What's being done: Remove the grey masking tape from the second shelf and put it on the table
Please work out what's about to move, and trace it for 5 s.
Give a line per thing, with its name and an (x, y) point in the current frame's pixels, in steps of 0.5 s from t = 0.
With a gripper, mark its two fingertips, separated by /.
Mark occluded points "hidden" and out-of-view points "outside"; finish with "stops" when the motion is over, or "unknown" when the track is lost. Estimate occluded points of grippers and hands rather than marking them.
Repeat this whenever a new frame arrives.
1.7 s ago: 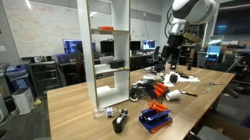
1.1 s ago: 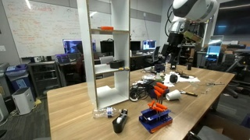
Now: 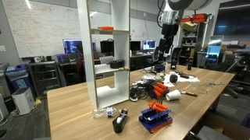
gripper: (167, 53)/(161, 57) (157, 45)/(153, 51) (140, 43)/(137, 51) (132, 51)/(129, 60) (127, 48)/(123, 57) (119, 51)/(116, 60) (116, 56)/(114, 64) (118, 60)/(116, 68) (118, 60)/(116, 68) (118, 62)/(116, 68) (116, 64)/(115, 67)

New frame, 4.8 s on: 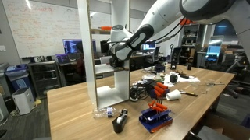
grey tape roll: (117, 64) (118, 62) (119, 61) (126, 60) (136, 59) (141, 62) (138, 73) (138, 91) (140, 109) (142, 123) (145, 132)
gripper: (116, 63)/(115, 67) (117, 65)/(116, 67) (118, 63)/(117, 66) (122, 60)/(121, 63) (136, 60)/(136, 63) (143, 65)/(142, 68) (137, 74)/(135, 76) (136, 97)/(135, 101) (139, 116)/(138, 121) (140, 128)/(139, 133) (139, 124)/(137, 134)

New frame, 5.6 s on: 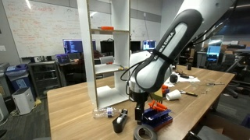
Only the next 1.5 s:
gripper: (142, 113)/(139, 124) (155, 89)/(153, 98) (173, 64)/(170, 72) (197, 55)/(189, 61)

